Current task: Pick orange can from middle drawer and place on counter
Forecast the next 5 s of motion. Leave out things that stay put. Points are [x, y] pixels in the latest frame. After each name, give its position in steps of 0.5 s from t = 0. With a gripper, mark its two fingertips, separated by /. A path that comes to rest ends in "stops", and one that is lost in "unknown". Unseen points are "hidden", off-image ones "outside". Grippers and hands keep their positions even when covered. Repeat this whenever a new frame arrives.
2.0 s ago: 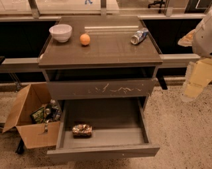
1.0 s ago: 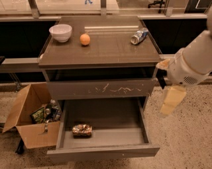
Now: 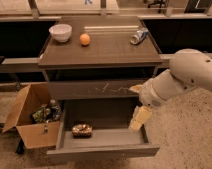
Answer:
robot gripper with yellow fingers: [130, 89]/[132, 131] [126, 94]/[128, 135] [119, 103]/[121, 141] [114, 109]/[115, 144] [111, 109]/[113, 141] [103, 110]/[104, 140] [101, 110]/[101, 140] [96, 111]/[97, 140] [91, 112]/[92, 141] [88, 117]/[88, 139] [85, 123]/[84, 138]

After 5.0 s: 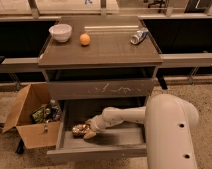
orange can: [82, 130] [85, 128] [87, 126] [89, 125] [89, 124] [90, 122] [90, 122] [92, 117] [96, 107] [97, 103] [100, 91]
robot gripper with yellow fingers: [85, 123]/[84, 138] [87, 121]/[87, 136] [90, 120]/[89, 134] [91, 119]/[91, 132] [92, 117]/[92, 131] [92, 115]/[94, 131] [92, 114]/[95, 131] [94, 108]/[97, 125] [97, 97]/[102, 116] [98, 94]/[103, 112] [102, 82]/[106, 100]

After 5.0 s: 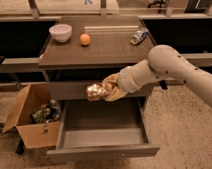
orange can: [100, 91] [101, 90] [102, 78] [104, 61] [105, 45] [105, 41] [104, 37] [107, 37] [108, 38] [109, 39] [110, 39]
robot gripper with yellow fingers: [102, 82]/[106, 100] [102, 81]/[106, 99] [104, 69]/[107, 87] [107, 53]/[108, 71] [109, 36]/[109, 54] [110, 33]/[108, 50] [110, 30]/[107, 46] [112, 31]/[108, 45] [113, 33]/[108, 45] [115, 32]/[109, 45] [122, 23]/[111, 42]

